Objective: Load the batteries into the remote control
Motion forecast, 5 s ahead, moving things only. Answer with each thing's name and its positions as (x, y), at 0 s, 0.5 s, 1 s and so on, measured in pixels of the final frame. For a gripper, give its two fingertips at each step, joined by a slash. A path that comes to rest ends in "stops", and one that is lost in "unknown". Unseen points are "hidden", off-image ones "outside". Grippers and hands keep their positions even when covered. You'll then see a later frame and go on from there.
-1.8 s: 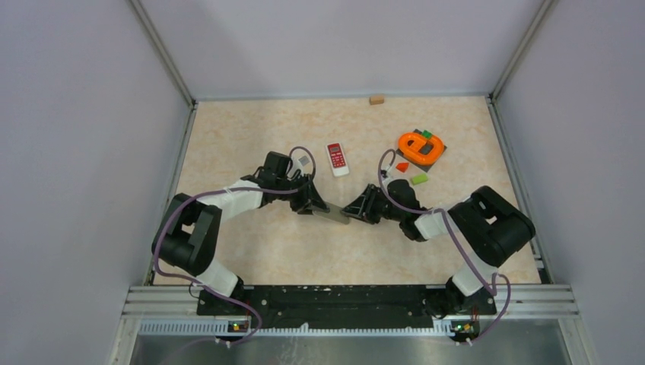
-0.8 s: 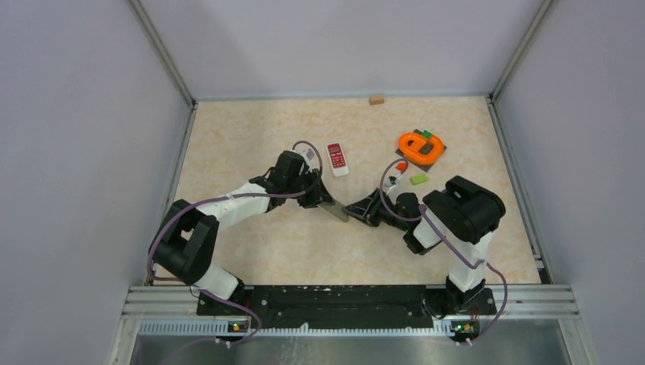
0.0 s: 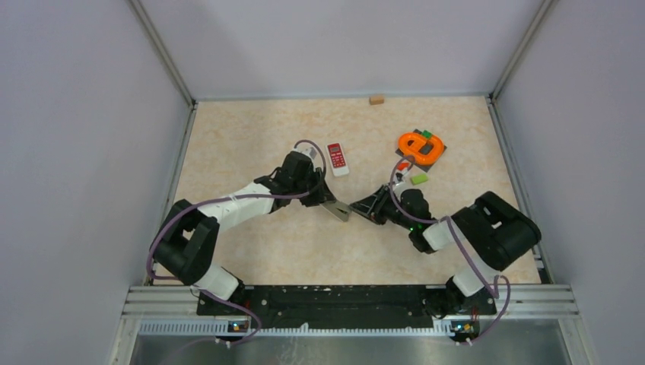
grey remote control: (334, 207) (333, 207) (328, 223) (337, 219) (336, 209) (336, 196) (335, 194) (332, 193) (326, 191) (317, 190) (317, 190)
grey battery cover: (345, 208) (374, 219) stops
robot's left gripper: (328, 203)/(334, 201) (326, 202)/(332, 201) (326, 217)/(331, 219) (337, 213)/(339, 218) (342, 190)/(346, 199) (343, 176)/(346, 181) (337, 176)/(339, 181) (339, 176)/(340, 178) (322, 170)/(325, 172) stops
robot's right gripper: (350, 204)/(353, 207) (365, 196)/(372, 199) (349, 212)/(359, 204) (337, 230)/(338, 222) (332, 217)/(333, 214) (330, 201)/(330, 199) (330, 202)/(330, 200) (330, 203)/(330, 200) (359, 167)/(368, 166) (385, 187)/(396, 188) (392, 186)/(400, 187)

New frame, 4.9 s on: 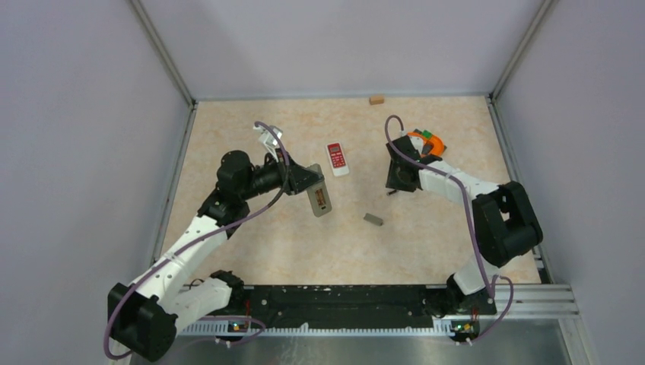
small dark battery: (392, 193) (392, 195) (392, 195) hidden (334, 182) (331, 187) (328, 192) (326, 196) (325, 195) (324, 191) (322, 184)
robot's left gripper: (320, 174)/(323, 175) (320, 176)/(323, 177) (320, 177)/(323, 179) (326, 178)/(329, 178) (324, 178)/(327, 176) (324, 176)/(327, 173) (323, 175)/(326, 173) (322, 174)/(324, 172) (320, 173)/(322, 171) (318, 169)/(320, 167) (314, 161)/(316, 159)
robot's right gripper: (392, 185)/(401, 187) (391, 189)/(397, 190) (395, 189)/(396, 189) (368, 161)/(368, 161) (334, 176)/(334, 176) (325, 178)/(326, 177) (325, 184)/(325, 184) (323, 186)/(324, 185) (318, 190)/(326, 185) (329, 172)/(347, 176) (318, 167)/(330, 185)

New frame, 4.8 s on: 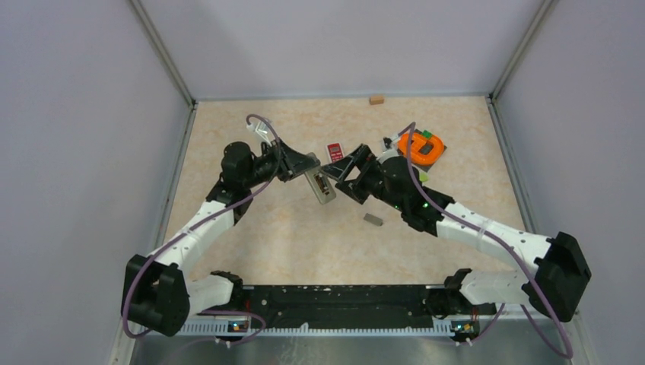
grey remote control: (319, 178) (315, 176) (312, 173) (314, 175) (314, 176) (314, 176) (315, 175) (315, 174) (306, 179) (302, 182) (304, 185)
small dark battery: (322, 185) (319, 182) (316, 180) (318, 181) (319, 182) (319, 182) (319, 182) (319, 181) (310, 186) (306, 189) (308, 192)
robot's left gripper: (316, 162)/(318, 160) (312, 159)/(314, 157) (309, 155)/(312, 154) (311, 155)/(313, 153) (312, 159)/(314, 157) (312, 158)/(314, 156) (312, 157)/(314, 155) (313, 157)/(314, 154) (305, 161)/(308, 160) (299, 165)/(302, 164) (305, 167)/(307, 167)
robot's right gripper: (322, 168)/(336, 183) (318, 166)/(327, 186) (321, 172)/(329, 192) (315, 166)/(320, 187) (313, 167)/(317, 187) (311, 170)/(313, 186) (311, 171)/(311, 184) (314, 171)/(314, 182) (342, 168)/(349, 179) (383, 178)/(402, 186) (383, 180)/(400, 188)

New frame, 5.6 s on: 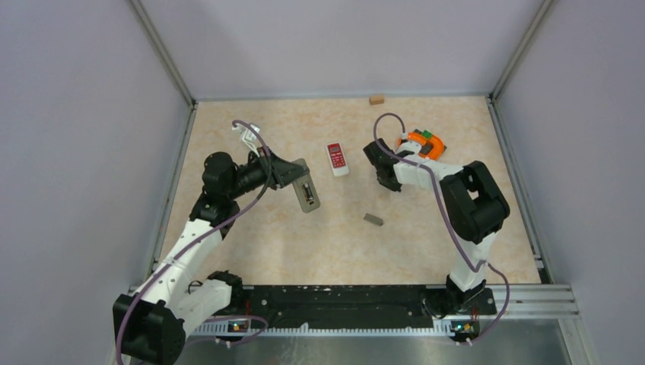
grey remote control: (304, 186) (310, 186) (318, 186) (326, 186) (328, 184) (328, 180) (327, 175) (326, 171) (324, 167) stops
small dark battery: (308, 193) (314, 192) (321, 191) (328, 191) (330, 189) (330, 185) (329, 181) (328, 176) (326, 172) stops
small dark battery: hidden hidden hidden (334, 190) (333, 188) (333, 184) (332, 180) (331, 175) (330, 170) stops
robot's left gripper: (305, 167)/(308, 167) (310, 171)/(312, 170) (326, 175)/(327, 173) (330, 169)/(331, 167) (331, 167)/(331, 164) (331, 167)/(331, 164) (328, 161)/(328, 158) (327, 152)/(325, 148) stops
robot's right gripper: (393, 183)/(395, 184) (394, 182)/(394, 183) (358, 172)/(358, 172) (331, 187)/(331, 187) (331, 190)/(332, 189) (326, 189)/(333, 188) (334, 175)/(359, 174) (329, 173)/(350, 174) (331, 171)/(342, 172) (329, 171)/(338, 172) (327, 169)/(333, 170)

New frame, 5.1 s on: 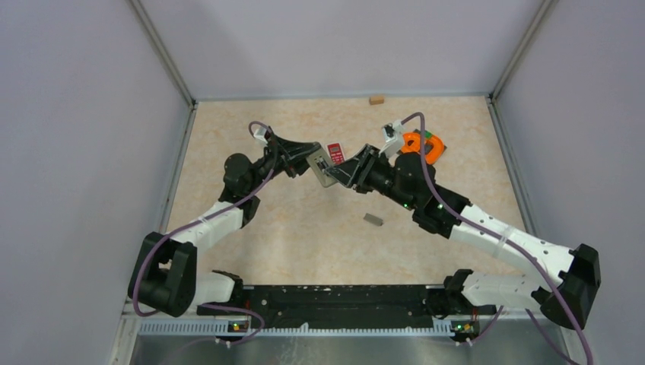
grey remote control: (321, 164) (318, 164) (314, 169) (310, 178) (307, 181) stops
small dark battery: (324, 169) (320, 170) (315, 175) (310, 185) (307, 188) (307, 189) (307, 189) (306, 188) (306, 188) hidden hidden
small dark battery: (326, 167) (323, 168) (318, 175) (314, 185) (311, 188) (311, 189) (311, 189) (310, 188) (310, 187) hidden hidden
robot's left gripper: (322, 149)/(320, 144) (320, 147)/(318, 142) (317, 149)/(318, 146) (312, 159)/(314, 158) (313, 160)/(315, 160) (314, 161)/(316, 162) (313, 160)/(314, 160) (312, 161)/(314, 161) (306, 158)/(309, 156) (304, 159)/(307, 156) (301, 166)/(305, 163)
robot's right gripper: (327, 168)/(333, 170) (323, 169)/(329, 171) (327, 174)/(338, 177) (350, 170)/(368, 170) (329, 192)/(343, 184) (313, 189)/(322, 183) (309, 182)/(314, 180) (310, 184)/(324, 180) (292, 182)/(314, 174) (296, 185)/(309, 179) (305, 196)/(316, 185)

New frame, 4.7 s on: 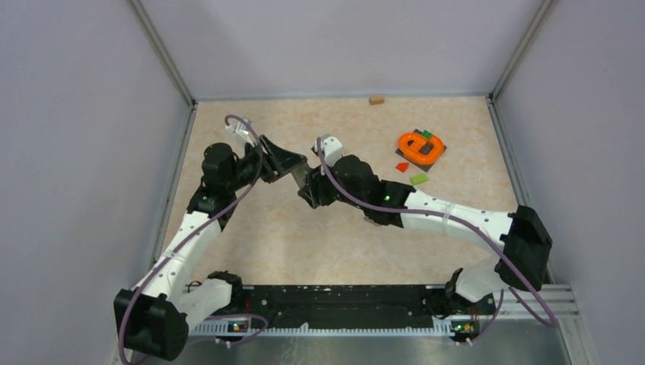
grey remote control: (303, 179) (305, 186) (305, 188) (305, 189) (301, 186) (293, 182) (292, 184) (291, 186) (298, 188) (307, 191) (312, 194)
small dark battery: hidden hidden hidden hidden hidden (299, 188) (298, 189) (297, 191) (303, 193) (312, 196) (316, 198)
small dark battery: hidden hidden hidden hidden hidden (301, 186) (300, 187) (299, 189) (305, 191) (314, 194) (318, 196)
robot's left gripper: (298, 162)/(305, 156) (304, 170)/(307, 167) (306, 180)/(308, 179) (306, 181)/(308, 179) (302, 176)/(305, 175) (288, 173)/(292, 171) (286, 175)/(290, 173) (286, 176)/(289, 174) (286, 177)/(290, 175) (295, 181)/(298, 179) (307, 183)/(310, 182)
robot's right gripper: (301, 190)/(313, 182) (305, 198)/(315, 187) (305, 199)/(315, 187) (307, 202)/(316, 190) (321, 198)/(337, 181) (364, 208)/(379, 195) (374, 223)/(385, 208) (375, 227)/(382, 216) (379, 225)/(381, 220) (360, 205)/(364, 200) (333, 211)/(335, 205)

